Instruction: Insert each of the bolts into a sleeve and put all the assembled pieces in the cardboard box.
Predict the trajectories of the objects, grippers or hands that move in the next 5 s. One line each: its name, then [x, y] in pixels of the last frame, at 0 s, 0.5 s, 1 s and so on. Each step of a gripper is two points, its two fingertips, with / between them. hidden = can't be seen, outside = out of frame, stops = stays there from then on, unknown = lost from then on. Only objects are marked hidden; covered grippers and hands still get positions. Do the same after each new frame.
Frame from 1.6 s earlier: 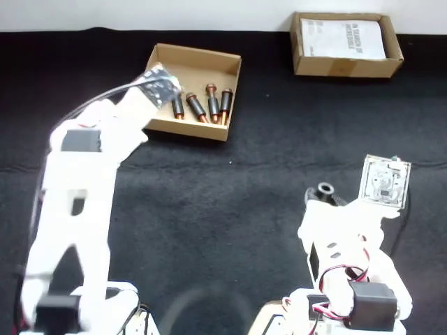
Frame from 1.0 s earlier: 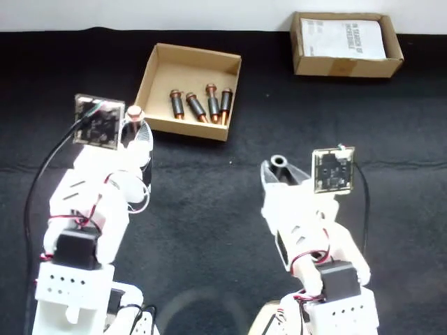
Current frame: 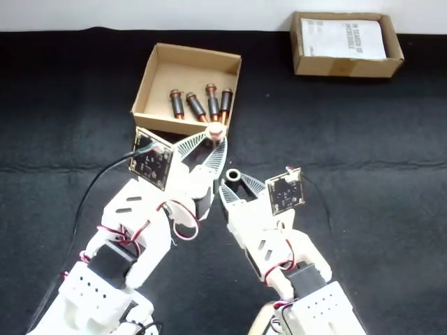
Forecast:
copper bolt: [215, 139] [227, 151] [238, 162] [241, 164] [238, 155] [236, 158] [236, 159] [237, 157] [234, 164] [229, 181] [226, 186]
black sleeve: [233, 180] [233, 180] [233, 181] [233, 180] hidden hidden [232, 180] hidden hidden [227, 192] [226, 191]
left gripper: [208, 133]/[224, 137] [221, 142]/[236, 149] [233, 151]/[248, 160] [236, 152]/[251, 162] [233, 143]/[249, 153] [231, 145]/[247, 155] [231, 149]/[246, 157] [231, 149]/[246, 156] [224, 155]/[243, 164] [213, 167]/[243, 182] [206, 172]/[219, 184]
right gripper: [223, 182]/[241, 175] [222, 181]/[241, 175] [222, 180]/[240, 176] [221, 179]/[240, 175] [221, 179]/[240, 175] [221, 179]/[240, 175] [222, 179]/[241, 175] [222, 180]/[242, 175] [220, 182]/[239, 177] [215, 185]/[236, 181] [214, 187]/[234, 180]

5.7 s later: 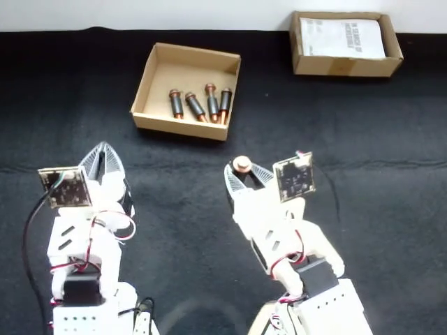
copper bolt: [242, 168] [233, 120] [202, 53] [206, 70] hidden [184, 107] stops
black sleeve: [242, 173] [233, 125] hidden hidden hidden [184, 107] stops
left gripper: [101, 143]/[106, 143] [104, 166]/[109, 166] [108, 188]/[113, 188] [110, 198]/[116, 198] [110, 201]/[116, 200] [110, 202]/[116, 202] [110, 202]/[116, 202] [111, 204]/[116, 203] [111, 208]/[117, 208] [112, 218]/[118, 217] [113, 230]/[119, 230]
right gripper: [228, 166]/[249, 164] [218, 122]/[240, 119] [193, 60]/[212, 55] [200, 75]/[216, 71] [198, 93]/[213, 88] [183, 104]/[196, 98] [179, 94]/[202, 87] [201, 67]/[233, 56] [246, 86]/[283, 75] [274, 177]/[306, 168] [269, 205]/[292, 198]

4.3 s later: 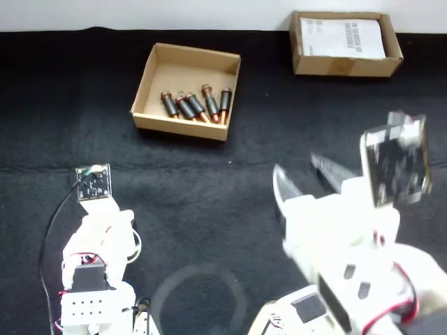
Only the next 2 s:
left gripper: [112, 213]/[117, 212] [113, 225]/[118, 225] [114, 238]/[120, 238] [115, 243]/[120, 243] [115, 243]/[120, 243]
right gripper: [277, 166]/[312, 156] [271, 194]/[298, 186] [266, 222]/[284, 216] [274, 238]/[286, 234] [291, 246]/[299, 245]

